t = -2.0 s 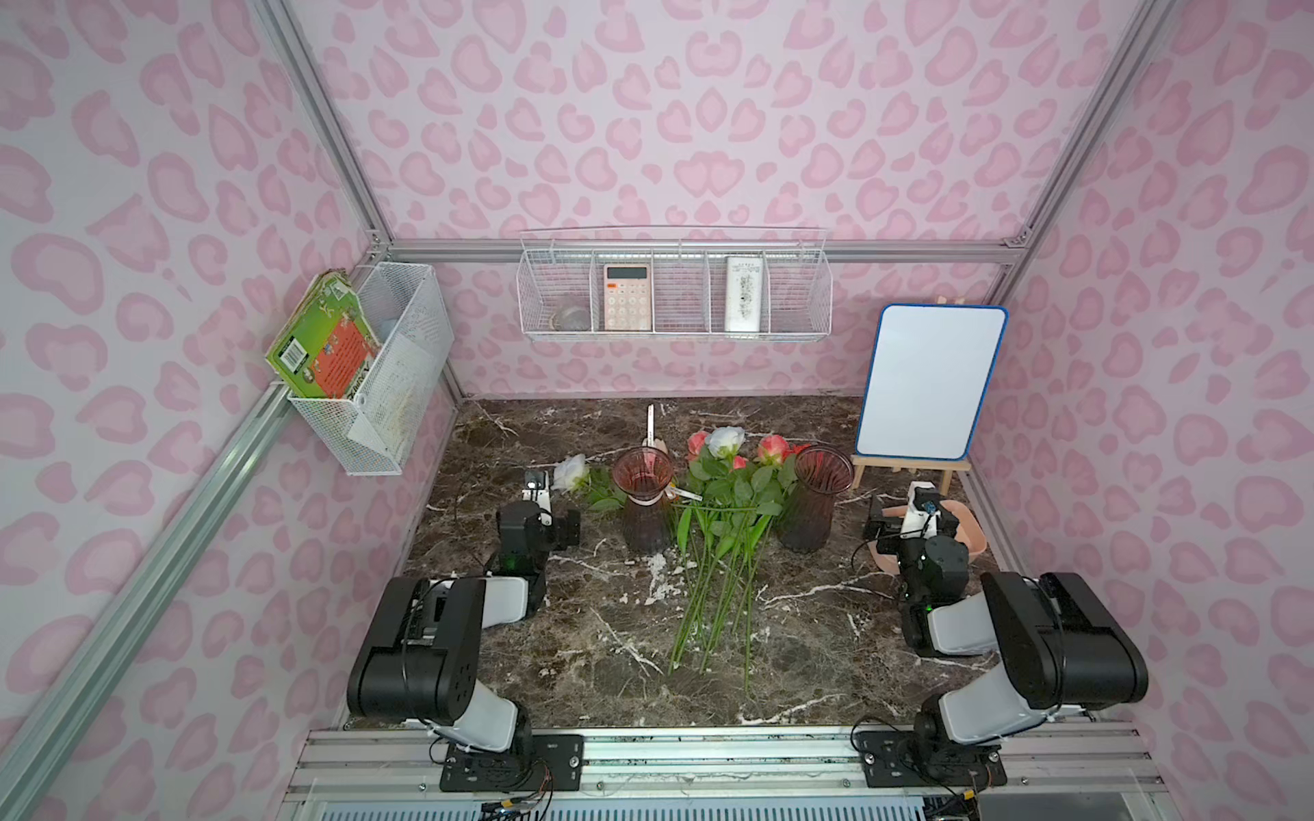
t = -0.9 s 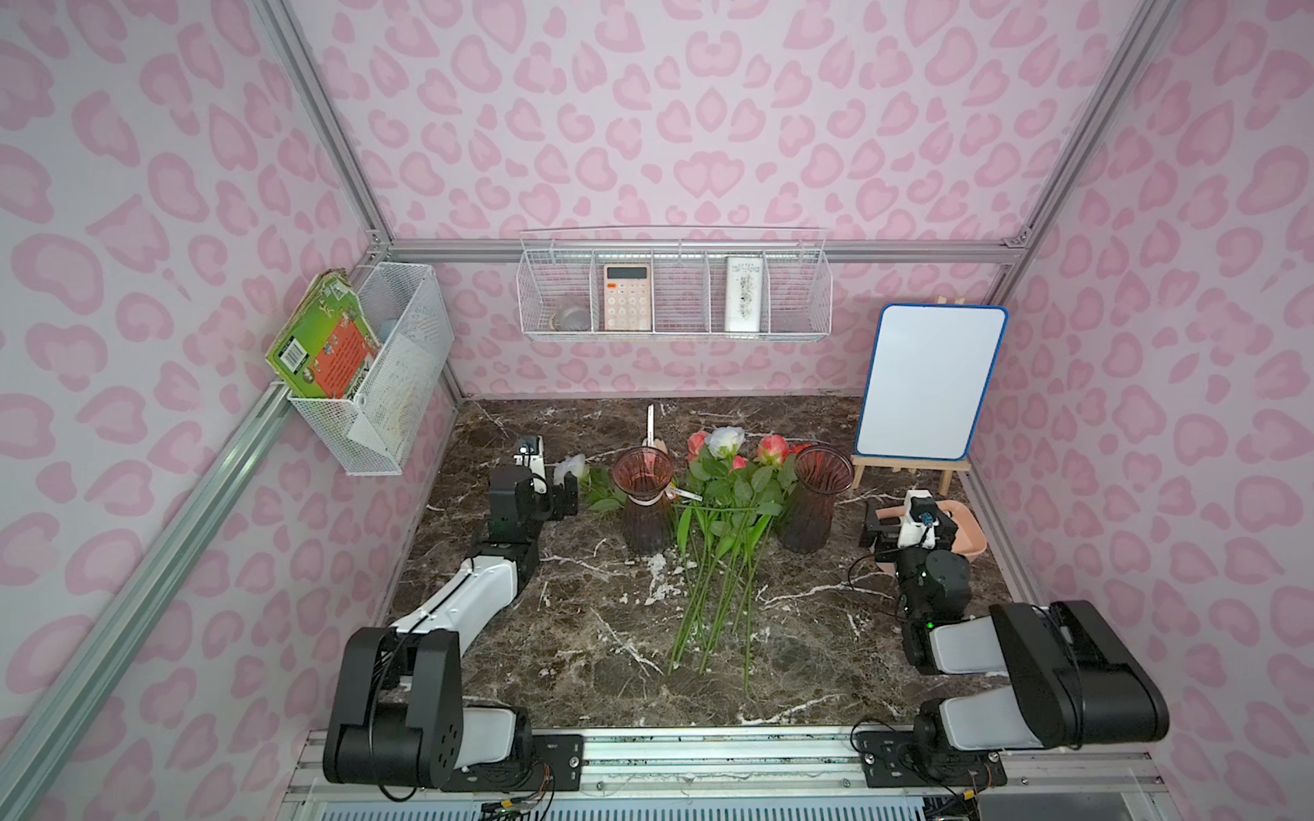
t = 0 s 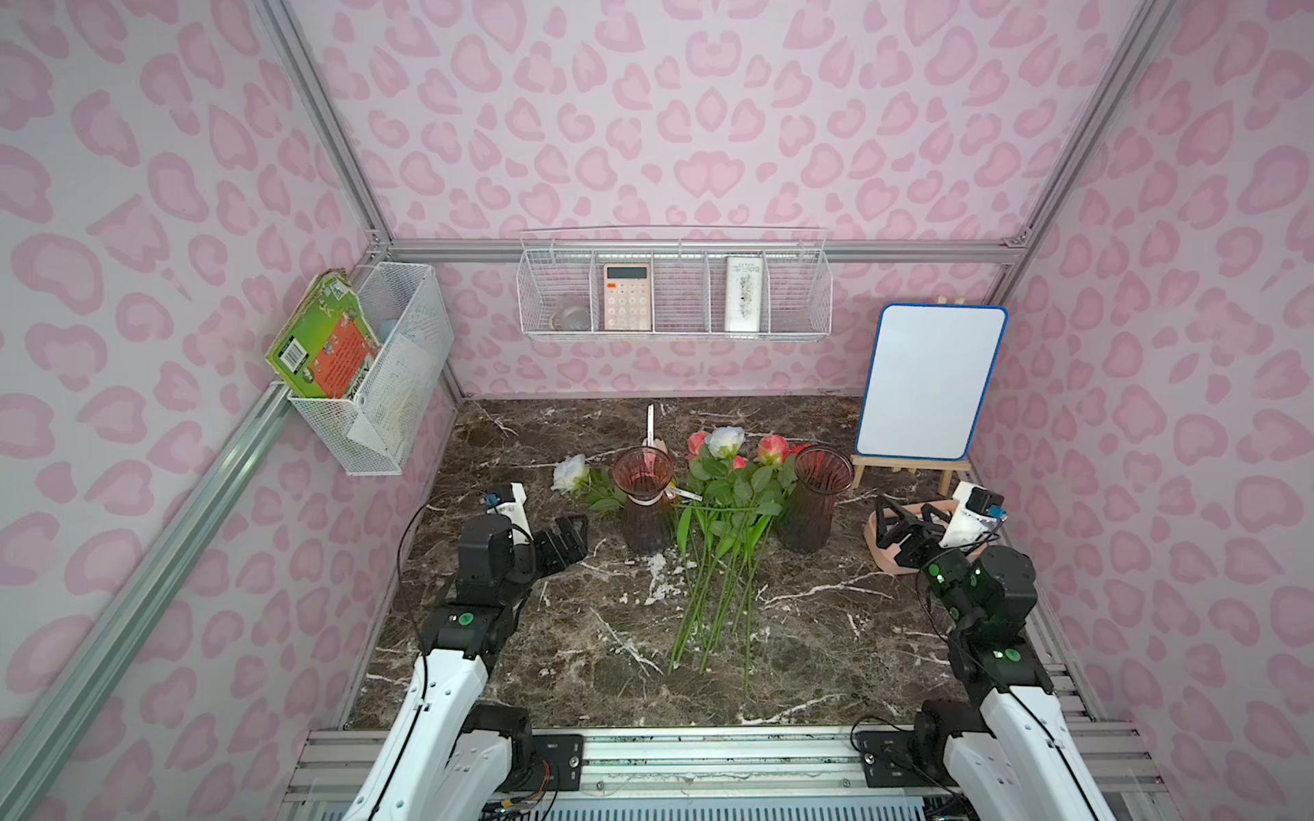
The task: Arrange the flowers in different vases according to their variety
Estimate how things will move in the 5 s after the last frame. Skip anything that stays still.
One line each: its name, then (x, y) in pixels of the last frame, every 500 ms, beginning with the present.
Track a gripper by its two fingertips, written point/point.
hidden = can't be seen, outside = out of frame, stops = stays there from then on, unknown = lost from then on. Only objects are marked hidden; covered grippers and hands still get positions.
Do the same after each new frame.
red glass vase with ribbon: (645, 497) (645, 497) (645, 497) (643, 496) (624, 492) (597, 488) stops
white rose: (597, 486) (597, 486) (597, 486) (597, 486) (595, 478) (595, 478) (595, 478) (595, 478) (595, 478) (627, 422) (708, 359)
robot's left gripper: (542, 536)/(586, 519) (559, 563)/(598, 538) (595, 592)/(637, 578) (564, 588)/(609, 571) (558, 585)/(602, 567) (558, 568)/(602, 550) (543, 574)/(589, 555) stops
robot's right gripper: (878, 497)/(921, 506) (787, 538)/(825, 524) (724, 542)/(753, 527) (678, 525)/(698, 513) (634, 528)/(649, 513) (628, 538)/(643, 522) (661, 497)/(677, 486) (667, 504)/(678, 494) (668, 509)/(675, 502) (673, 477)/(675, 475) (734, 427)/(736, 426)

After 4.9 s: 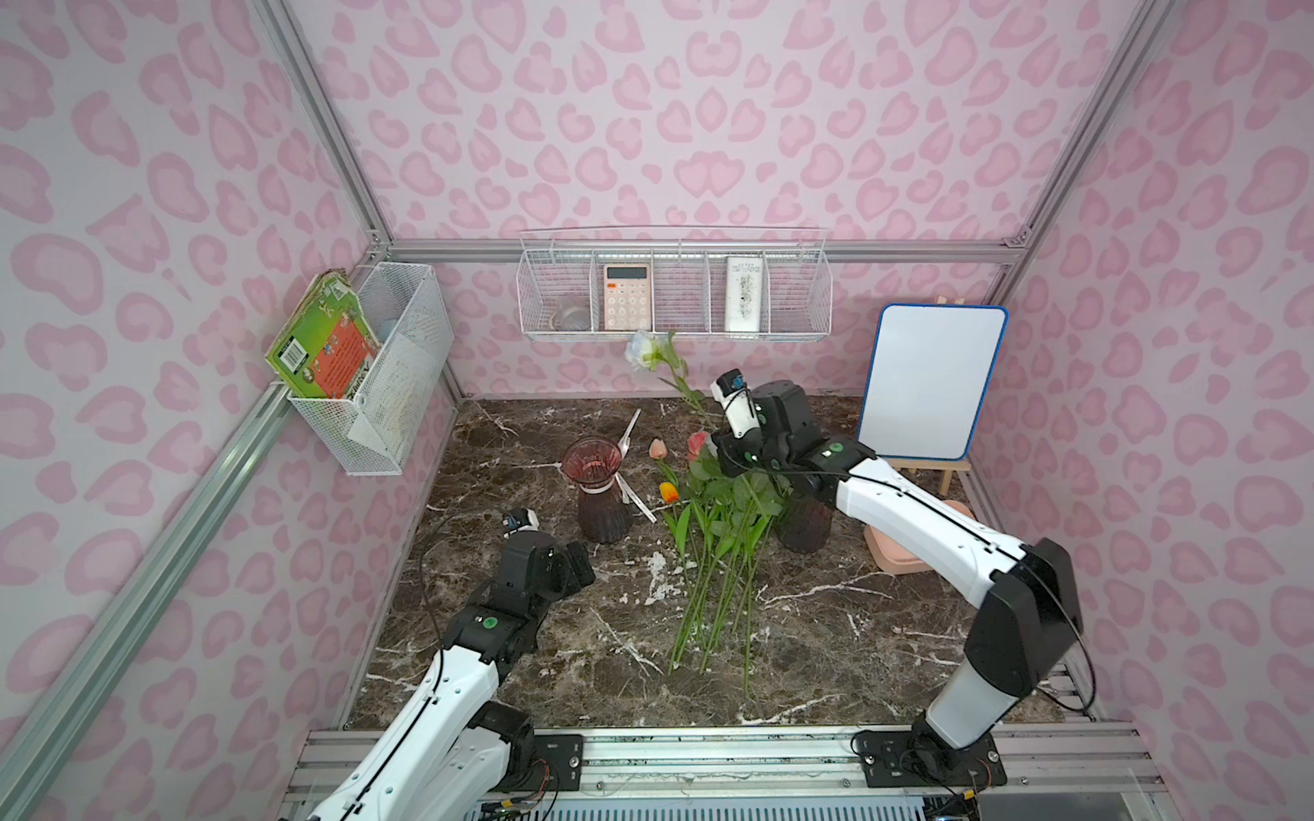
white rose: (669, 378) (860, 283) (860, 294) (843, 326) (806, 404) (827, 404) (822, 404) stops
pink rose: (721, 521) (721, 521) (721, 521) (721, 521) (721, 521) (721, 521) (721, 521) (721, 518) (711, 494) (722, 459) (777, 443)
robot's left gripper: (539, 568)/(586, 550) (541, 568)/(588, 550) (545, 567)/(594, 550) (562, 561)/(611, 550) (600, 558)/(644, 556) (678, 578)/(705, 587) (705, 572)/(718, 579) (708, 570)/(709, 571) (683, 561)/(686, 563) (685, 535)/(689, 537) (752, 534)/(755, 536)
robot's right gripper: (715, 436)/(717, 435) (835, 384)/(837, 384) (843, 381)/(845, 380) (821, 411)/(836, 406) (826, 450)/(857, 440) (833, 516)/(867, 513) (837, 527)/(869, 526) (833, 529)/(865, 527) (824, 529)/(852, 526) (808, 533)/(831, 527) (758, 522)/(767, 509)

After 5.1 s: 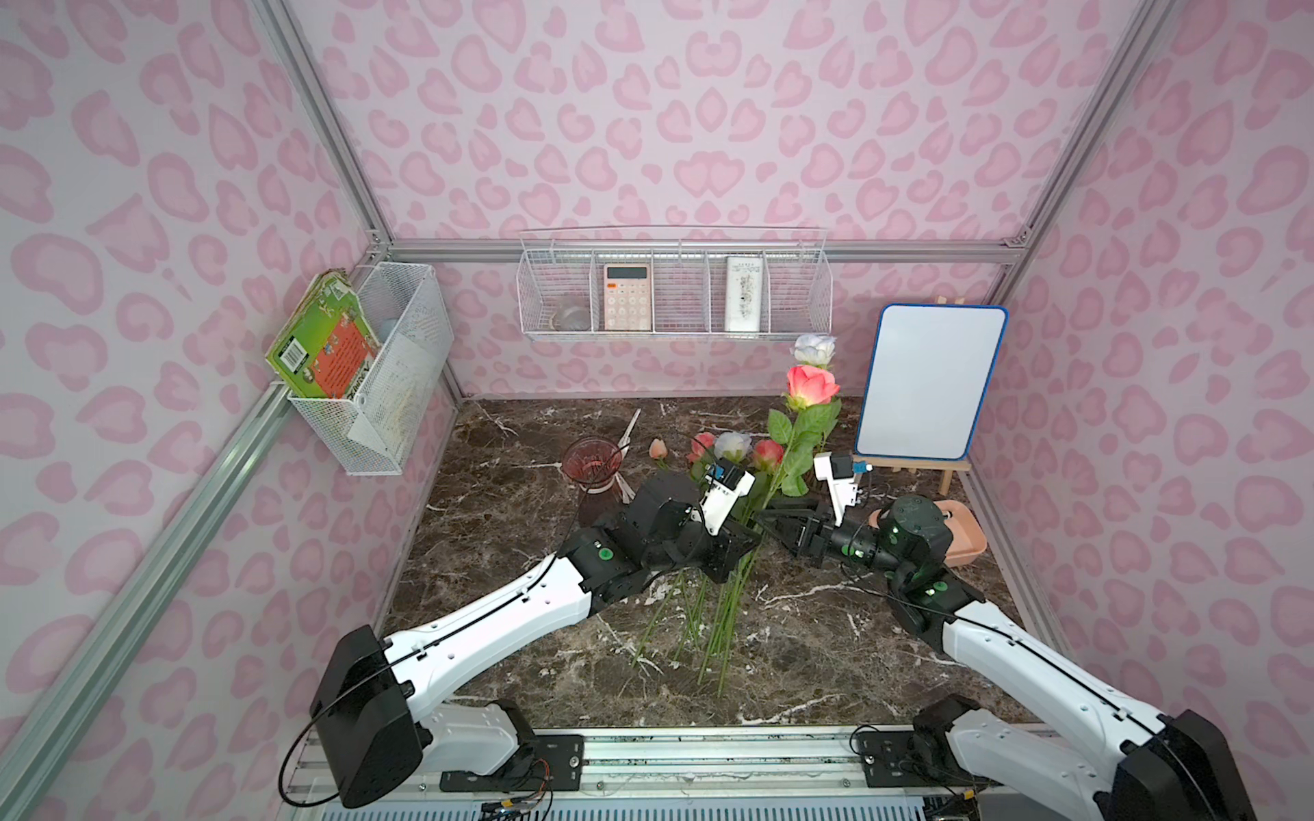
pink rose: (791, 441) (803, 435) (931, 349) (939, 321) (938, 315) (886, 357) (853, 391) (846, 399) stops
long pink rose: (706, 499) (706, 499) (706, 499) (706, 499) (706, 499) (706, 499) (706, 499) (701, 482) (695, 460) (699, 434) (741, 397)
robot's left gripper: (757, 538)/(760, 540) (745, 530)/(768, 548) (672, 542)/(722, 565) (654, 547)/(706, 566) (646, 546)/(699, 562) (637, 546)/(688, 557) (650, 565)/(685, 574) (657, 589)/(674, 594) (667, 591)/(670, 592) (689, 552)/(693, 554) (729, 550)/(732, 552)
robot's right gripper: (755, 515)/(764, 504) (760, 492)/(761, 491) (864, 385)/(866, 384) (866, 366)/(869, 365) (866, 365)/(868, 364) (831, 414)/(835, 414) (824, 435)/(854, 431) (829, 457)/(869, 451) (816, 473)/(855, 465) (779, 492)/(808, 481) (757, 489)/(765, 480)

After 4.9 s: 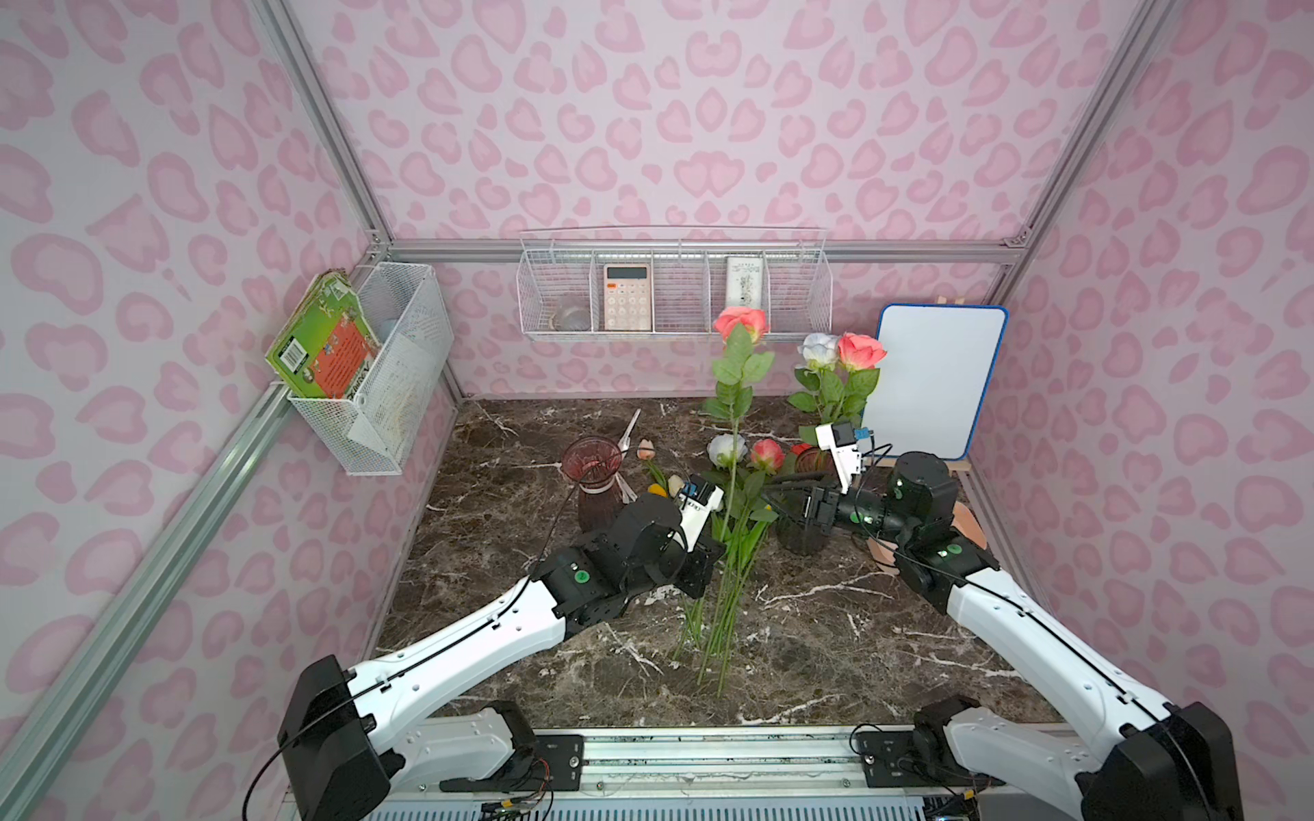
long pink rose: (735, 398) (764, 392) (878, 338) (963, 293) (982, 272) (927, 298) (840, 355) (821, 369) (821, 369) (819, 369) (805, 367)
robot's left gripper: (722, 548)/(725, 549) (740, 560)/(743, 562) (701, 549)/(742, 580) (672, 555)/(721, 583) (666, 559)/(715, 586) (661, 552)/(712, 575) (649, 555)/(702, 573) (683, 571)/(712, 580) (713, 583)/(724, 586) (722, 591)/(723, 592) (706, 568)/(709, 570)
robot's right gripper: (761, 491)/(772, 481) (745, 465)/(747, 462) (797, 425)/(798, 424) (895, 374)/(898, 374) (908, 352)/(912, 351) (877, 370)/(880, 369) (830, 410)/(846, 407) (840, 456)/(881, 449) (829, 483)/(873, 475) (827, 485)/(869, 477) (813, 492)/(846, 484)

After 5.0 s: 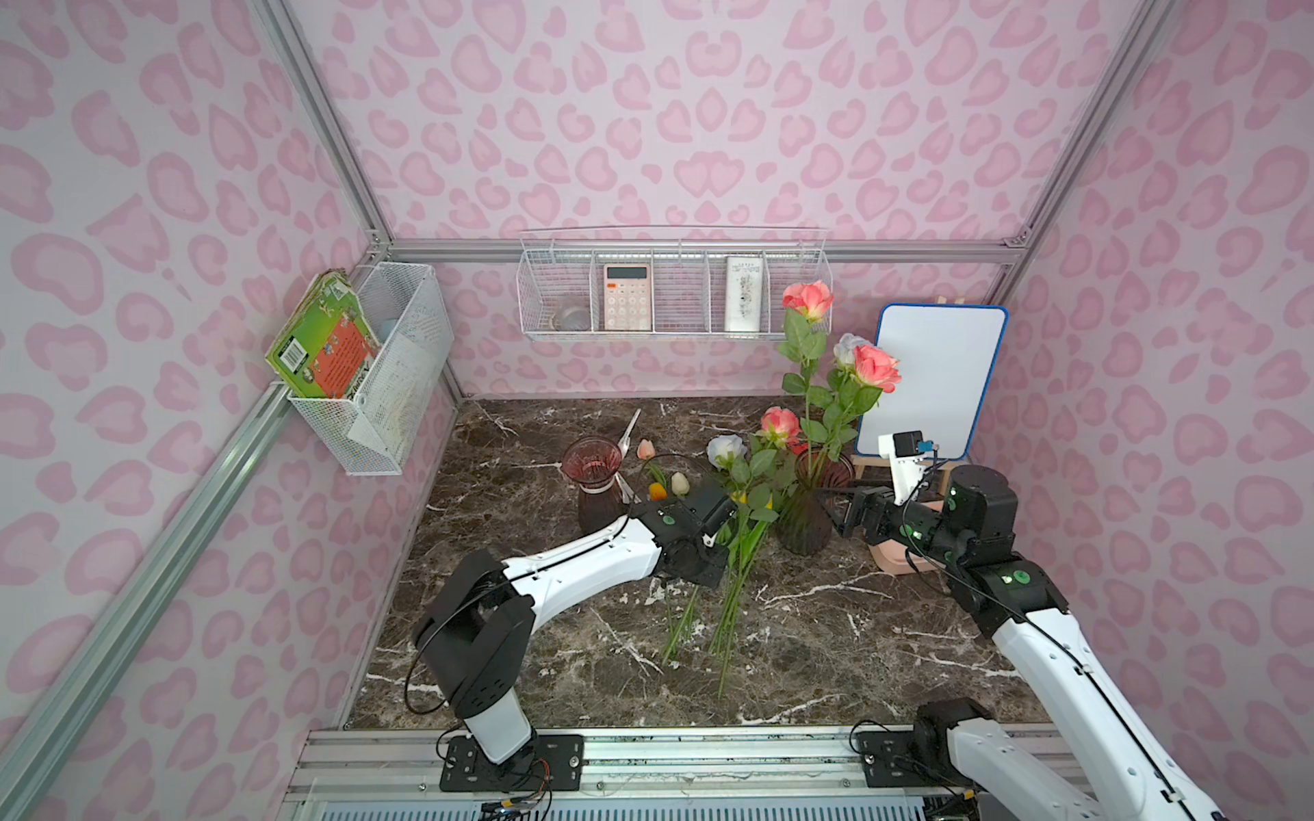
pink rose: (753, 482) (733, 439) (710, 410) (719, 409) (723, 404) (848, 343) (981, 310) (952, 307) (914, 312) (842, 364) (823, 369)
robot's left gripper: (706, 568)/(709, 570) (691, 551)/(695, 552) (684, 547)/(688, 548) (688, 550)/(692, 551) (691, 547)/(695, 548) (654, 543)/(708, 559) (651, 553)/(705, 569) (653, 556)/(706, 572) (654, 557)/(706, 575) (652, 557)/(706, 573) (668, 566)/(706, 577)
robot's right gripper: (813, 492)/(846, 484) (774, 494)/(792, 484) (701, 484)/(716, 466) (678, 466)/(684, 457) (690, 472)/(691, 471) (781, 407)/(783, 406) (887, 357)/(890, 357) (894, 348)/(898, 348) (853, 366)/(856, 365) (808, 416)/(832, 408) (821, 446)/(875, 433)

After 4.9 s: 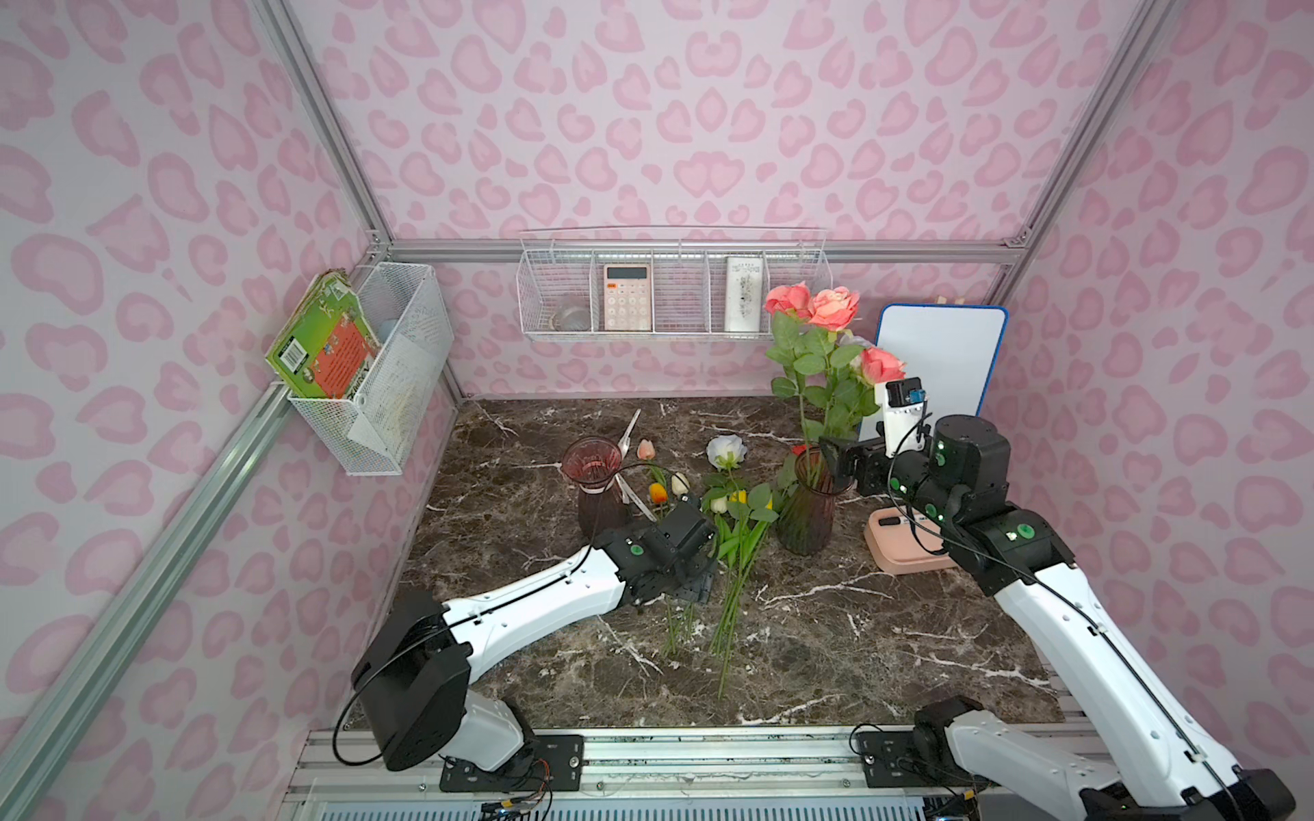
orange tulip: (667, 532) (667, 532) (667, 532) (666, 526) (658, 496) (642, 453) (625, 377) (600, 287) (593, 358) (592, 446) (598, 448)
robot's left gripper: (665, 564)/(707, 577) (654, 570)/(682, 577) (650, 576)/(668, 579) (658, 572)/(660, 572) (651, 542)/(654, 543) (632, 509)/(635, 509) (627, 448)/(630, 448) (597, 353)/(600, 353) (594, 382)/(597, 382) (571, 407)/(611, 406) (589, 463)/(648, 468)
robot's right gripper: (820, 440)/(874, 426) (811, 486)/(855, 469) (792, 502)/(831, 483) (763, 522)/(797, 500) (749, 557)/(782, 539) (760, 548)/(796, 540) (775, 535)/(804, 539) (773, 541)/(799, 548) (770, 547)/(795, 555) (762, 552)/(786, 568) (761, 550)/(783, 561)

